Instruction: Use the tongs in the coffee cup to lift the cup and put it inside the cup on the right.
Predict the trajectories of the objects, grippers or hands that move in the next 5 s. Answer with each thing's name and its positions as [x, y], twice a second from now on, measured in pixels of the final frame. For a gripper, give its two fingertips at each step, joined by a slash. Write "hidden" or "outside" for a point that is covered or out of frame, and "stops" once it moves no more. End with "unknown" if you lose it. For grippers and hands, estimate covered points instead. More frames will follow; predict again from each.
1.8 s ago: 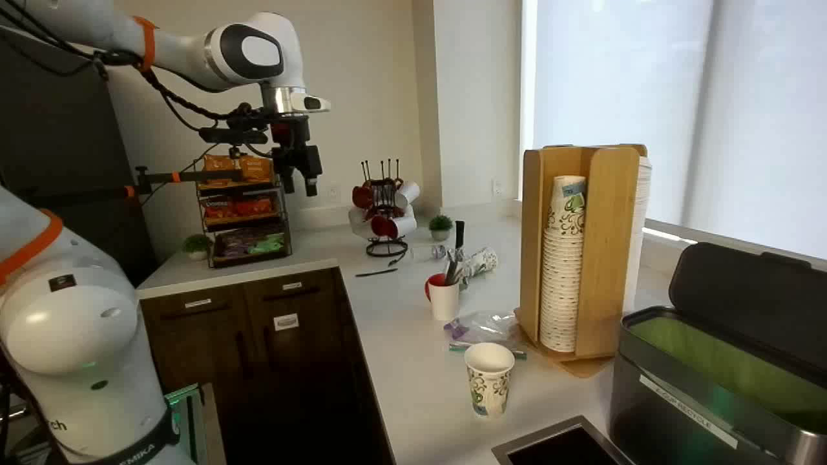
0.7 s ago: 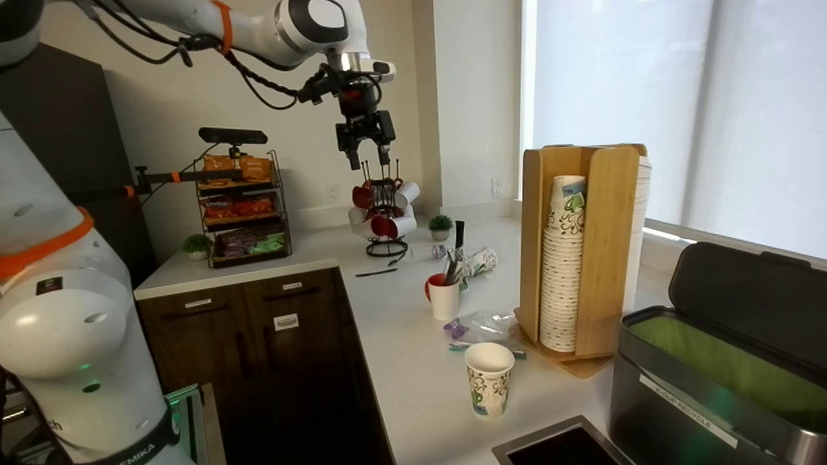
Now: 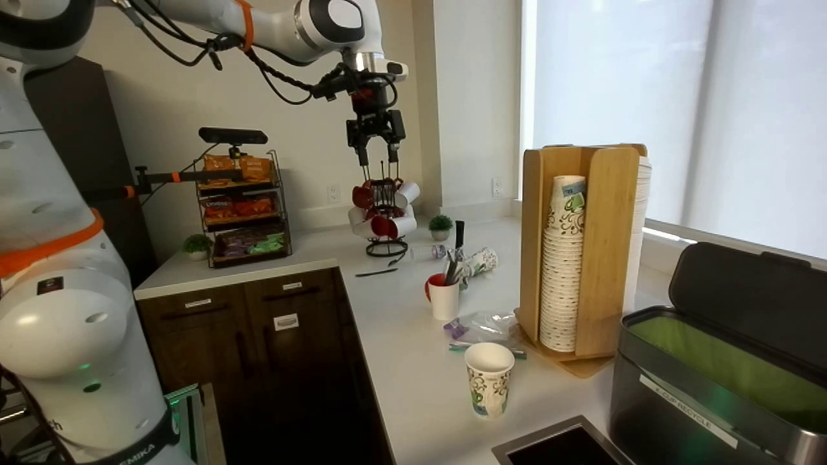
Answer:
gripper: [394, 163]/[367, 166] [398, 162]/[370, 165] [431, 154]/[401, 156] [444, 164]/[413, 161] [443, 161]/[413, 158] [464, 166]/[433, 167] [474, 179]/[444, 180] [475, 202]/[446, 202] [477, 211]/[448, 211] [477, 227]/[450, 225] [469, 232]/[456, 231]

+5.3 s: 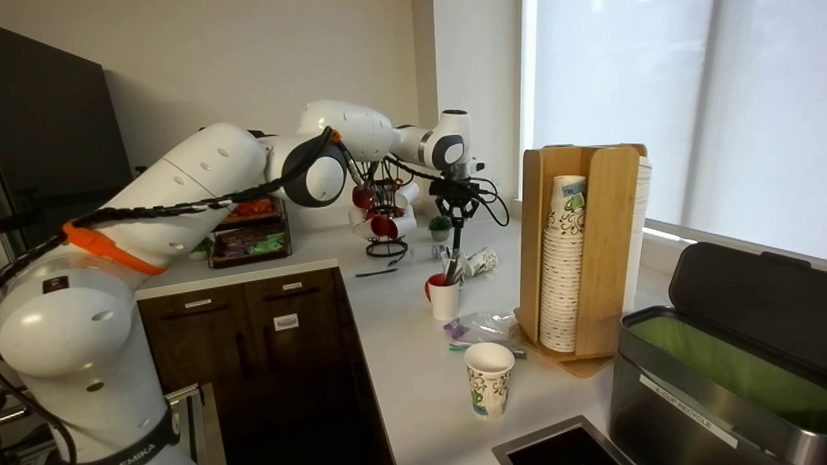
black tongs: [456, 249] [454, 244] [455, 235] [455, 221] [450, 210] [438, 206] [421, 214] [410, 224] [406, 237] [402, 250] [403, 258]
patterned paper coffee cup: [454, 273] [452, 267] [454, 260] [453, 245] [450, 233] [438, 230] [420, 238] [409, 248] [406, 262] [403, 276] [404, 285]
gripper: [463, 227]/[455, 227] [460, 222]/[452, 222] [460, 213]/[453, 213] [459, 198]/[451, 198] [454, 185]/[446, 186] [443, 182]/[434, 183] [429, 184]/[421, 184] [412, 201]/[404, 200] [403, 217]/[394, 216] [406, 221]/[397, 220] [403, 235]/[396, 233]

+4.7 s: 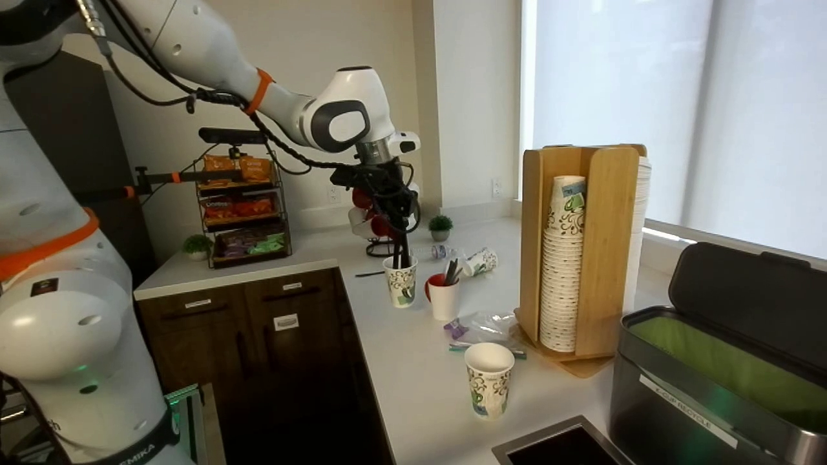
black tongs: [401, 256] [404, 260] [408, 263] [424, 257] [435, 262] [447, 272] [455, 271] [464, 272] [481, 274] [491, 277] [490, 285]
patterned paper coffee cup: [402, 283] [406, 287] [409, 291] [426, 285] [438, 292] [451, 303] [458, 301] [466, 302] [483, 307] [492, 312] [491, 320]
gripper: [406, 227]/[398, 226] [403, 239]/[397, 236] [405, 238]/[400, 235] [424, 227]/[420, 222] [435, 227]/[434, 220] [444, 236]/[445, 228] [455, 236]/[456, 227] [462, 237]/[463, 228] [485, 238]/[486, 231] [496, 236]/[497, 229] [495, 250]/[496, 243]

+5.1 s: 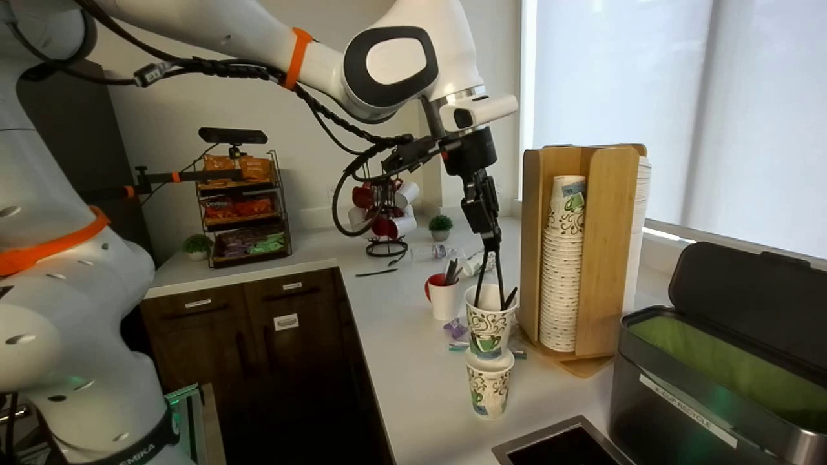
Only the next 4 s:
black tongs: [490, 288] [486, 294] [488, 294] [490, 296] [491, 297] [494, 306] [493, 315] [492, 327] [490, 339]
patterned paper coffee cup: [490, 323] [485, 329] [487, 329] [490, 331] [491, 332] [494, 342] [493, 350] [492, 361] [490, 373]
gripper: [494, 251]/[496, 245] [491, 256]/[493, 250] [493, 257]/[495, 251] [494, 259]/[497, 253] [496, 260]/[498, 254] [501, 270]/[504, 265] [496, 270]/[499, 266] [495, 269]/[497, 264] [491, 268]/[498, 256]

